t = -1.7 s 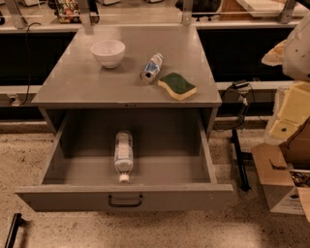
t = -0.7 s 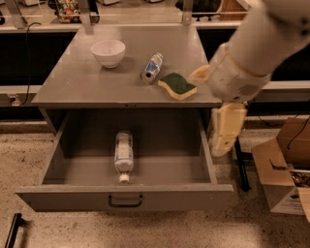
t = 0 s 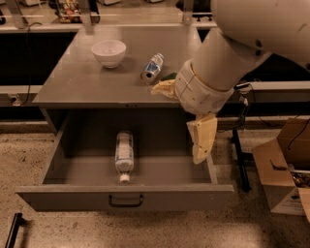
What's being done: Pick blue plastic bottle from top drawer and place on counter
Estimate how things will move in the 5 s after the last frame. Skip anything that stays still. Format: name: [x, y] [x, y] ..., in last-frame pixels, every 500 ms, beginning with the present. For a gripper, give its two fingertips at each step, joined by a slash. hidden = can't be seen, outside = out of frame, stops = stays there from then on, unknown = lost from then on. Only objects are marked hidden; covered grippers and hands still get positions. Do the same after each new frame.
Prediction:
robot gripper with yellow fingers: [151, 92]/[197, 162] [134, 99]/[187, 153] [117, 107]/[178, 144] [106, 112]/[174, 137] [105, 118]/[172, 139] [102, 122]/[166, 142] [99, 123]/[162, 141] [96, 131]/[158, 143] [95, 140]/[155, 147] [96, 146]/[152, 150] [100, 152]/[150, 155]

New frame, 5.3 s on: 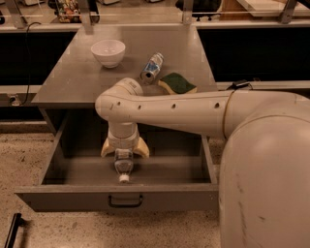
clear plastic bottle with blue label: [124, 155] [122, 155] [117, 154] [111, 147] [107, 134] [112, 115] [120, 92] [121, 75] [124, 68] [127, 69] [127, 69]
robot gripper with yellow fingers: [102, 156]/[147, 157] [106, 159]/[136, 160] [106, 160]/[130, 160] [98, 153]/[125, 151] [93, 143]/[123, 139] [97, 124]/[128, 120] [105, 99]/[136, 98] [106, 78]/[135, 81] [109, 69]/[136, 76] [114, 69]/[137, 78] [114, 69]/[136, 79]

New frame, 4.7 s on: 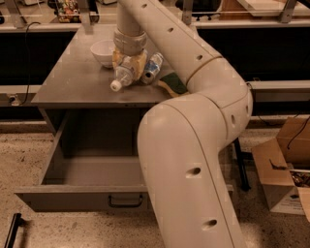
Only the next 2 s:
robot gripper with yellow fingers: [115, 70]/[137, 79] [113, 69]/[135, 79] [109, 65]/[138, 79] [102, 58]/[144, 77] [96, 52]/[150, 76]

